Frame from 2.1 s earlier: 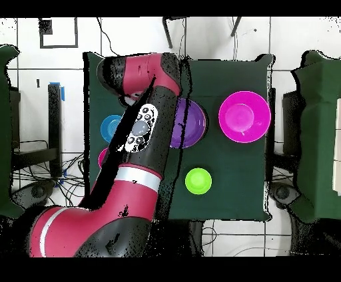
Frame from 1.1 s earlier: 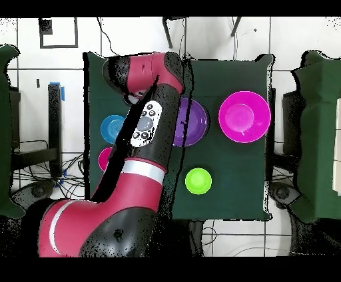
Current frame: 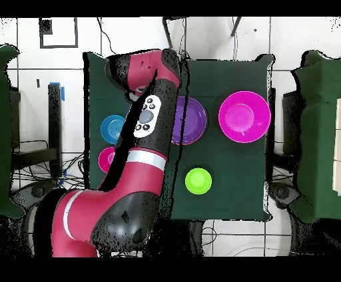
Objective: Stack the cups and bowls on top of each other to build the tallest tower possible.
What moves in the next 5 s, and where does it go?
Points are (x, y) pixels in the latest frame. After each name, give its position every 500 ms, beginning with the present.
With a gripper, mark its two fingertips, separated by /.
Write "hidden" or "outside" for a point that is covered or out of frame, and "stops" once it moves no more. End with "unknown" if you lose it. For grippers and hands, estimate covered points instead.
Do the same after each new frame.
gripper: (169, 106)/(169, 106) (168, 106)/(168, 106) (168, 106)/(168, 106) (168, 106)/(168, 106) (168, 106)/(168, 106) (168, 106)/(168, 106) (166, 103)/(172, 108) (166, 103)/(173, 108) (167, 102)/(174, 108) (169, 95)/(176, 100) (166, 90)/(173, 96)

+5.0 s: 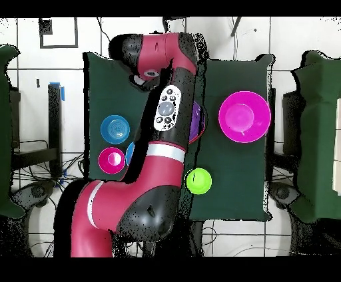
gripper: (166, 90)/(173, 96) (159, 85)/(167, 92) (142, 86)/(149, 92) (123, 90)/(130, 96) (115, 91)/(123, 97) (111, 92)/(119, 98) (102, 101)/(110, 107) (94, 110)/(101, 117) (97, 109)/(105, 116) (103, 117)/(110, 125) (110, 132)/(117, 139)

